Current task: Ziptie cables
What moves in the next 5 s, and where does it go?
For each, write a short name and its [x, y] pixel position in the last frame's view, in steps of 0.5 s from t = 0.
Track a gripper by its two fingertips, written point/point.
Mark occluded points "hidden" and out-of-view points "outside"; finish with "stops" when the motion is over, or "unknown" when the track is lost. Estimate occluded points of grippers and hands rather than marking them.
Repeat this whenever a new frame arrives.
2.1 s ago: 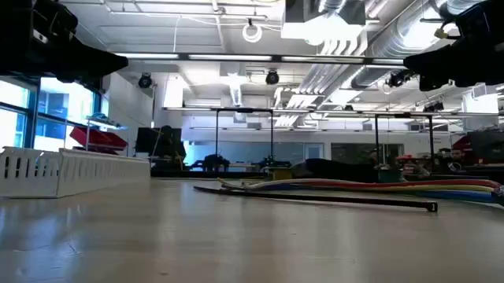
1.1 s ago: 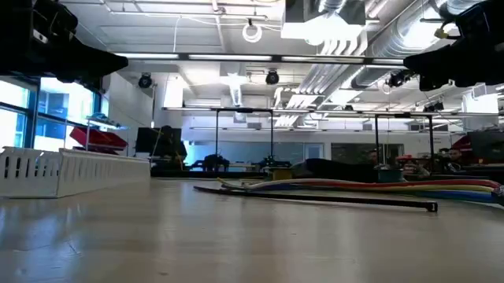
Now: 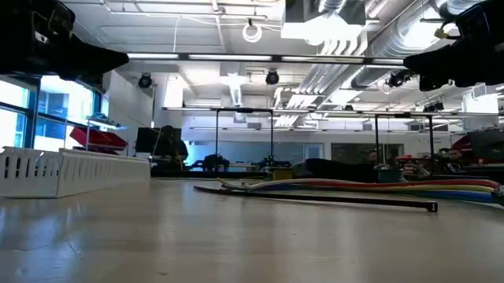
black zip tie: [323, 199] [323, 199] [323, 199] [323, 199] [323, 199] [319, 187] [310, 156] [314, 136] [367, 162] [398, 179] [388, 186]
left gripper: [128, 56]/[128, 61] [127, 55]/[127, 60] [127, 55]/[127, 60] [127, 55]/[127, 60] [127, 55]/[127, 60] [125, 52]/[125, 58] [120, 47]/[121, 53] [116, 44]/[117, 49] [111, 45]/[112, 51] [110, 48]/[112, 55] [111, 50]/[113, 56]
right gripper: [404, 61]/[405, 64] [403, 36]/[402, 39] [394, 35]/[393, 41] [381, 53]/[382, 65] [396, 105]/[400, 107] [400, 135]/[407, 132] [389, 131]/[396, 131] [394, 130]/[400, 132] [467, 138]/[469, 141] [502, 147]/[502, 151] [502, 152]/[502, 155]

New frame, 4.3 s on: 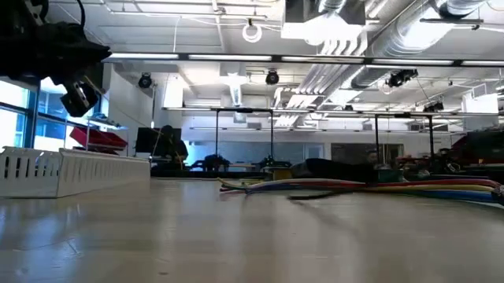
black zip tie: [402, 176] [392, 183] [382, 190] [385, 197] [366, 205] [339, 208] [331, 208] stops
multicolored cable bundle: [374, 189] [374, 189] [374, 189] [374, 189] [374, 189] [374, 189] [374, 189] [374, 189] [365, 184] [336, 172] [336, 177]
left gripper: [109, 48]/[111, 54] [111, 49]/[112, 56] [112, 51]/[114, 57] [114, 52]/[115, 58] [114, 53]/[115, 59] [114, 53]/[115, 59] [118, 55]/[119, 61] [126, 59]/[127, 65] [132, 66]/[132, 72] [137, 65]/[137, 71] [143, 43]/[142, 48]
right gripper: [502, 145]/[502, 149] [502, 150]/[502, 153] [502, 155]/[502, 157] [498, 178]/[502, 178] [449, 213]/[459, 212] [350, 178]/[382, 180] [364, 164]/[396, 167] [464, 194]/[473, 197] [485, 202]/[496, 203] [409, 139]/[419, 138] [328, 56]/[332, 57]

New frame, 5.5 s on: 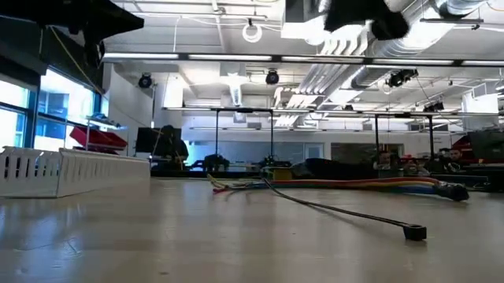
black zip tie: [332, 208] [332, 208] [332, 208] [332, 208] [332, 208] [343, 209] [352, 208] [343, 206] stops
multicolored cable bundle: [346, 185] [346, 185] [346, 185] [279, 158] [220, 108] [219, 114] [264, 191] [272, 191] stops
left gripper: [143, 20]/[143, 26] [143, 39]/[142, 44] [143, 37]/[142, 42] [142, 28]/[140, 34] [143, 14]/[141, 19] [155, 15]/[153, 20] [175, 53]/[171, 59] [192, 91]/[187, 96] [236, 128]/[229, 137] [274, 155]/[263, 169] [297, 74]/[289, 90]
right gripper: [325, 28]/[331, 31] [420, 142]/[445, 146] [444, 198]/[470, 200] [336, 117]/[351, 122] [254, 41]/[263, 45] [315, 78]/[328, 78] [438, 192]/[466, 195] [413, 169]/[430, 169] [383, 134]/[389, 133] [381, 121]/[387, 123] [372, 112]/[402, 104]

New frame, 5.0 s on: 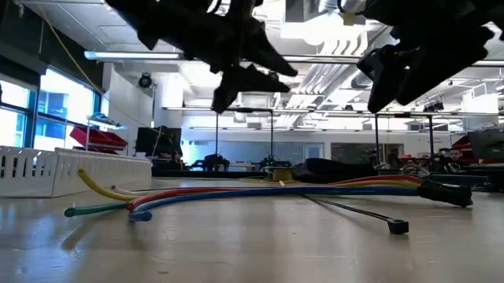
black zip tie: [340, 206] [340, 206] [340, 206] [340, 206] [337, 205] [340, 199] [350, 176] [342, 158] [324, 151] [313, 146] [313, 146]
left gripper: [297, 74]/[289, 90] [291, 145]/[276, 163] [294, 116]/[280, 138] [285, 34]/[276, 65] [271, 0]/[266, 21] [264, 0]/[259, 8] [257, 0]/[253, 16] [262, 23]/[259, 45] [279, 61]/[274, 83] [298, 76]/[294, 102] [303, 82]/[301, 94]
right gripper: [372, 112]/[402, 104] [351, 79]/[354, 99] [357, 98]/[371, 104] [343, 174]/[402, 194] [353, 217]/[394, 229] [326, 202]/[342, 206] [305, 147]/[315, 155] [299, 108]/[306, 117] [286, 86]/[292, 93] [282, 72]/[286, 79] [283, 73]/[288, 81]

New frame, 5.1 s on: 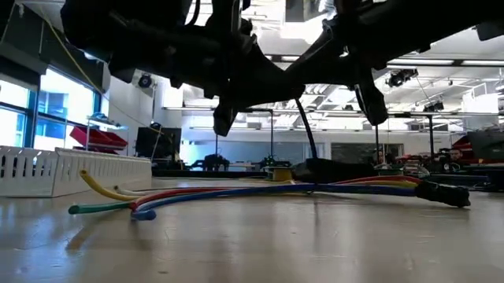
black zip tie: [313, 146] [296, 151] [285, 157] [286, 157] [288, 155] [302, 154] [310, 145] [311, 153] [283, 153] [260, 141] [256, 163]
multicolored cable bundle: [272, 189] [272, 189] [272, 189] [272, 189] [272, 189] [272, 189] [272, 180] [276, 186] [269, 179] [256, 163] [257, 186]
left gripper: [304, 85]/[302, 93] [302, 101]/[298, 110] [298, 123]/[293, 132] [297, 124]/[292, 132] [297, 121]/[293, 130] [303, 116]/[298, 123] [313, 88]/[310, 97] [309, 98]/[305, 107] [286, 110]/[281, 118] [258, 101]/[251, 109] [235, 111]/[228, 120]
right gripper: [283, 73]/[288, 81] [302, 71]/[311, 88] [332, 150]/[345, 161] [309, 182]/[322, 183] [299, 181]/[309, 183] [295, 175]/[300, 182] [296, 139]/[300, 145] [295, 138]/[298, 144] [266, 136]/[270, 142] [241, 106]/[244, 112] [253, 136]/[256, 142]

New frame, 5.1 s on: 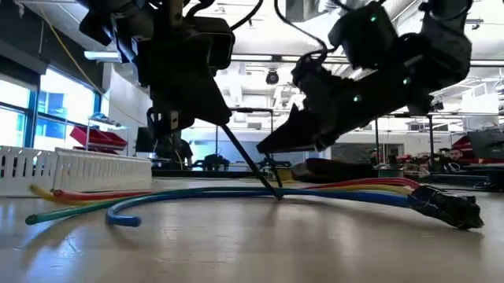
black zip tie: [256, 170] [268, 163] [268, 163] [268, 163] [261, 163] [267, 170] [282, 164] [298, 154] [306, 147] [306, 146] [335, 145]
multicolored cable bundle: [258, 193] [252, 193] [250, 193] [248, 193] [229, 187] [250, 178] [278, 181] [306, 187] [311, 189] stops
left gripper: [231, 115]/[224, 123] [251, 115]/[244, 123] [252, 117]/[245, 126] [253, 120]/[246, 128] [252, 120]/[244, 129] [243, 133]/[236, 141] [256, 113]/[249, 121] [274, 84]/[268, 92] [293, 78]/[287, 85] [306, 77]/[299, 84] [312, 68]/[305, 78]
right gripper: [257, 146]/[260, 153] [243, 112]/[247, 119] [288, 151]/[295, 158] [333, 190]/[343, 196] [312, 173]/[321, 180] [329, 148]/[336, 154] [341, 142]/[346, 145] [348, 140]/[352, 141] [314, 108]/[313, 121] [295, 109]/[299, 119] [321, 138]/[327, 144]

